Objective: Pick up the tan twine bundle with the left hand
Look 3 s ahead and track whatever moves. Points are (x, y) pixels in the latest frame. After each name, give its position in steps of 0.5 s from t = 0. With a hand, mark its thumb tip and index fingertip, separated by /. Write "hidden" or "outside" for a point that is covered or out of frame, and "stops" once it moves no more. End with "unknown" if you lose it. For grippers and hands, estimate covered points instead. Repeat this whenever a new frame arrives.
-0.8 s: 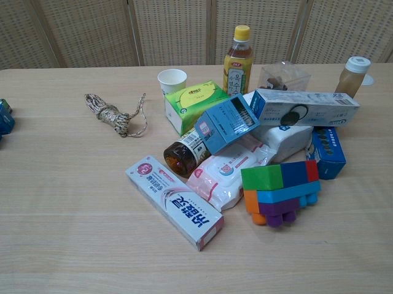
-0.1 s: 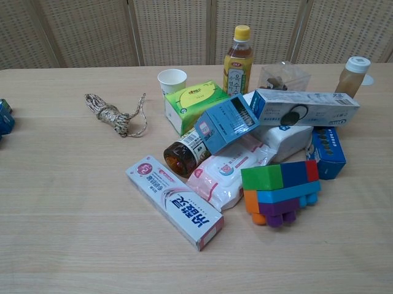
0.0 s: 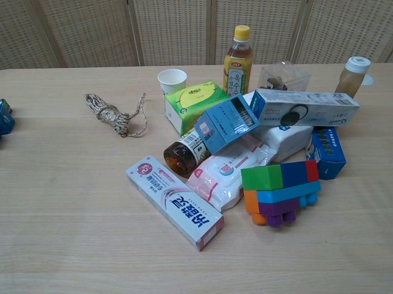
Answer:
tan twine bundle: (112, 116) (112, 116) (112, 116) (104, 119) (91, 120) (66, 77) (9, 15)
left robot hand: outside outside (94, 127)/(117, 93) (116, 131)/(126, 109) (117, 121)/(111, 106) (92, 70)/(79, 51) outside

